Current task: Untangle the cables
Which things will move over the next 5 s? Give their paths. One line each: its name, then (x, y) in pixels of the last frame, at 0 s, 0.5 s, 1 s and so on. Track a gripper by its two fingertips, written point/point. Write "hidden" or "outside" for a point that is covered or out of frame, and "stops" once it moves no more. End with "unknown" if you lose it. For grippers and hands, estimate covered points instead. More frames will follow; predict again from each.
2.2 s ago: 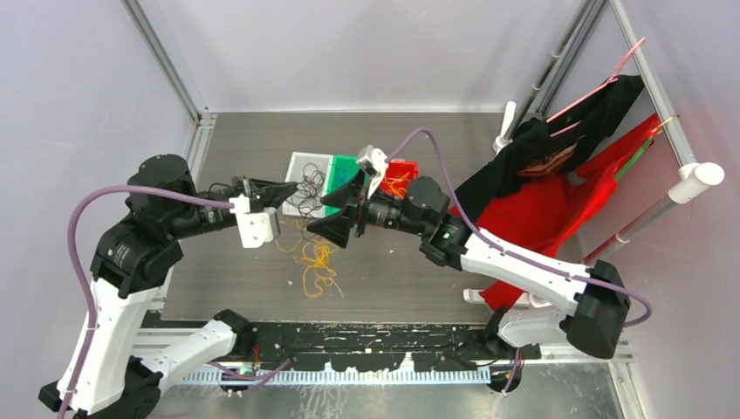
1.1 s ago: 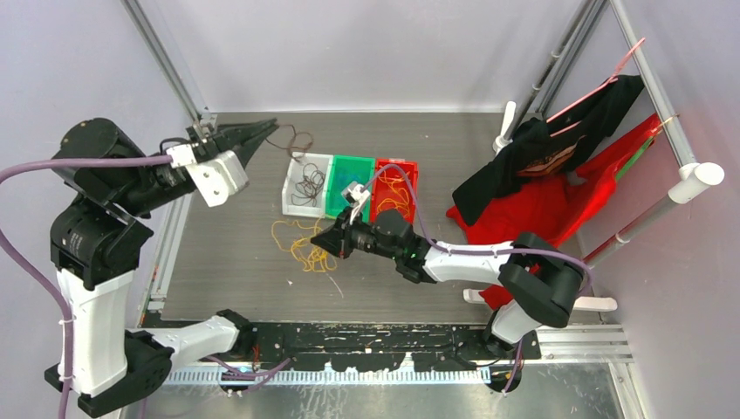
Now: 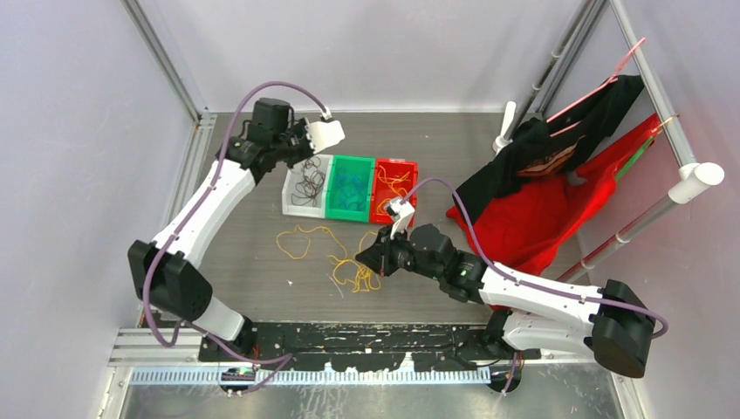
yellow cable: (354, 271) (356, 270) (356, 266) (344, 269) (335, 272) (331, 266) (327, 258) (321, 257) (326, 254) (346, 246) (331, 257)
robot's left gripper: (309, 146)/(309, 147) (309, 157)/(310, 158) (305, 150)/(314, 180) (326, 200)/(326, 225) (334, 214)/(334, 233) (338, 223)/(338, 224) (328, 219)/(328, 220) (327, 219)/(327, 220) (326, 215)/(326, 217) (324, 209)/(335, 230) (335, 219)/(341, 235)
robot's right gripper: (357, 256)/(358, 256) (361, 260)/(362, 260) (359, 253)/(361, 252) (337, 247)/(338, 245) (325, 254)/(326, 252) (321, 253)/(324, 247) (339, 219)/(353, 205) (333, 223)/(347, 208) (334, 212)/(334, 212) (331, 199)/(331, 199) (314, 194)/(314, 194)

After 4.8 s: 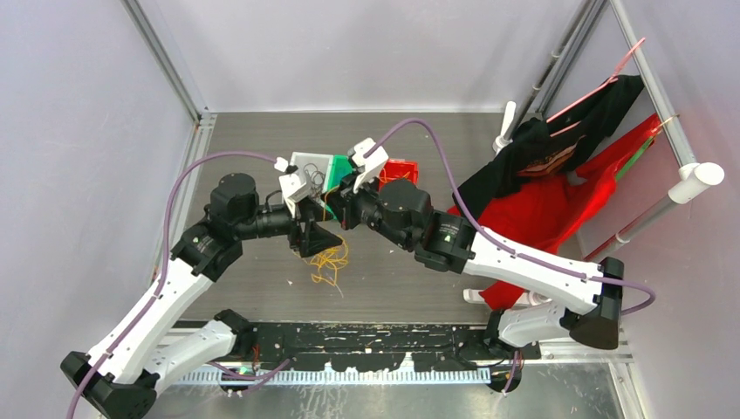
yellow cable: (328, 248) (328, 231) (319, 217) (320, 215) (318, 205) (304, 180) (289, 164) (300, 171) (311, 179) (379, 155) (391, 174)
yellow cable: (328, 264) (332, 245) (324, 244) (327, 255) (327, 261) (328, 262) (328, 260) (331, 264) stops
robot's left gripper: (334, 217)/(342, 239) (333, 226)/(333, 227) (325, 202)/(326, 203) (331, 212)/(331, 213) (327, 191)/(327, 192) (300, 123)/(301, 125) (231, 29)/(232, 30) (217, 21)/(219, 23) (322, 97)/(322, 98) (377, 104)/(378, 104) (397, 106)/(397, 107)
robot's right gripper: (323, 195)/(323, 195) (313, 203)/(325, 194) (337, 232)/(356, 212) (307, 227)/(321, 207) (299, 235)/(308, 221) (322, 258)/(332, 248) (329, 263)/(339, 255) (330, 260)/(345, 248) (317, 201)/(332, 193) (395, 194)/(415, 193) (425, 201)/(446, 203)

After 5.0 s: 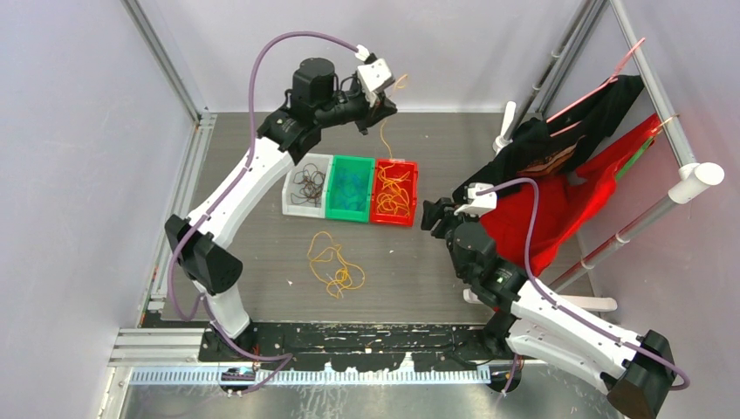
yellow cable: (392, 176) (393, 193) stops
robot's left gripper: (397, 108)/(398, 109) (398, 158)/(399, 159) (389, 184)/(391, 188) (381, 156)/(393, 181) (320, 133)/(340, 155) (279, 167)/(300, 183) (272, 191)/(291, 209) (264, 192)/(285, 213) (245, 183)/(271, 201) stops
robot's right gripper: (426, 201)/(446, 203) (432, 206)/(451, 208) (436, 207)/(454, 209) (420, 207)/(438, 208) (374, 209)/(387, 207) (379, 193)/(379, 193) (385, 177)/(385, 177) (382, 181)/(395, 176) (358, 176)/(392, 162) (319, 276)/(344, 252) (318, 282)/(342, 259)

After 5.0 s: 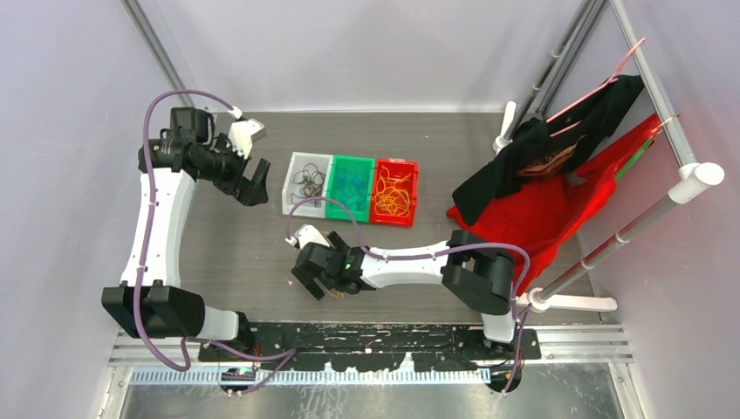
yellow cable: (335, 266) (338, 269) (334, 269) (347, 229) (375, 179) (391, 193) stops
robot's right gripper: (318, 282)/(342, 258) (328, 270)/(354, 254) (337, 263)/(337, 263) (347, 194)/(347, 194) (386, 158)/(386, 158) (401, 173)/(402, 173) (389, 183)/(389, 183) (388, 185)/(392, 185) (387, 169)/(405, 169) (388, 164)/(394, 164) (381, 178)/(409, 179)

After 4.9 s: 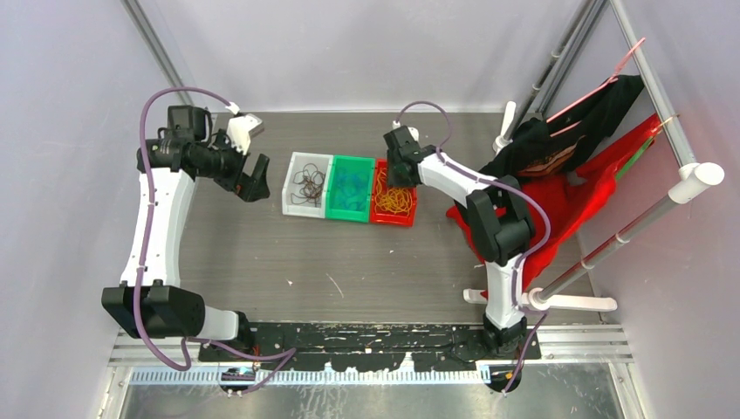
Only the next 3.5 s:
robot's left gripper: (243, 175)/(269, 193) (253, 193)/(281, 202) (260, 208)/(287, 211) (262, 209)/(289, 211) (255, 205)/(284, 206) (256, 210)/(285, 214) (255, 203)/(284, 207) unknown
robot's right gripper: (391, 185)/(401, 185) (413, 149)/(448, 154) (485, 211)/(518, 223) (498, 211)/(528, 227) (492, 200)/(521, 215) (481, 201)/(511, 212) (483, 200)/(513, 212) unknown

